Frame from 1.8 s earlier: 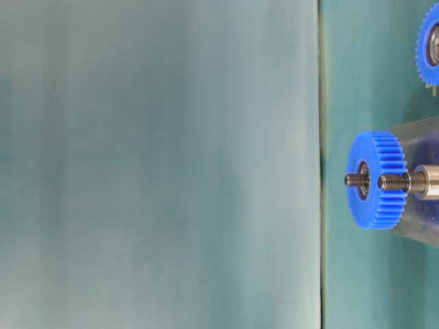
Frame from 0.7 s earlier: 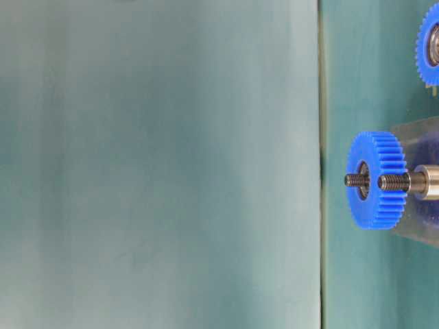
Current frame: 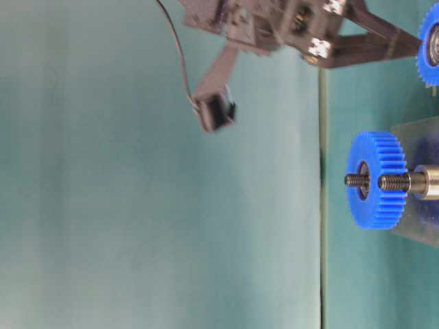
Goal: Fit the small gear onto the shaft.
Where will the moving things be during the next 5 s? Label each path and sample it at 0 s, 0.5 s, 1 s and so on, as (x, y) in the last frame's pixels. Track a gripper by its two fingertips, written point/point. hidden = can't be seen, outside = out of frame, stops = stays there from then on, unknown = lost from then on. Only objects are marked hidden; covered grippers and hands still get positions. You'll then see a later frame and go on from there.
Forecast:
small blue gear: (436, 45) (436, 45) (436, 45) (436, 45) (396, 66) (358, 153) (371, 189) (377, 188) (380, 183) (393, 182) (398, 182)
black gripper: (421, 48)/(417, 45) (436, 38)/(432, 36) (438, 40)/(436, 39) (438, 41)/(438, 40) (386, 64)/(381, 61) (345, 150)/(340, 146) (360, 186)/(355, 178) (367, 185)/(361, 178) (370, 180)/(364, 174) (365, 190)/(361, 177) (363, 203)/(359, 193)

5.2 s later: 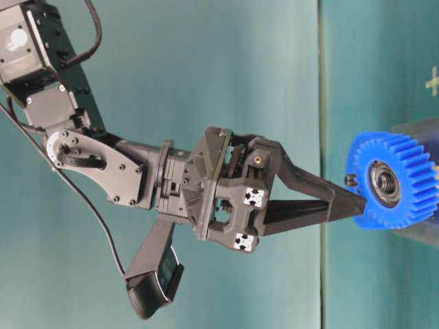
black gripper: (364, 207)/(361, 203) (360, 191)/(357, 188) (357, 175)/(353, 173) (372, 174)/(367, 172) (370, 147)/(365, 146) (373, 128)/(369, 128) (378, 113)/(374, 113) (324, 72)/(321, 71) (311, 58)/(309, 56) (315, 57)/(313, 55) (314, 62)/(313, 59)

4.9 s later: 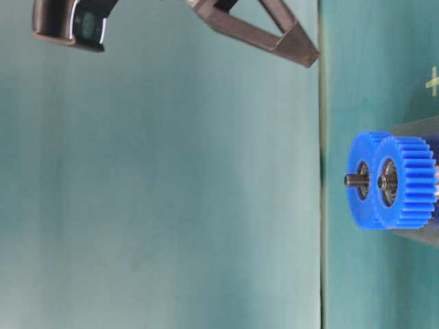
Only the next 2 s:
black gripper: (313, 61)/(313, 58) (314, 64)/(314, 62) (316, 68)/(315, 65) (323, 61)/(322, 59) (340, 51)/(339, 48)

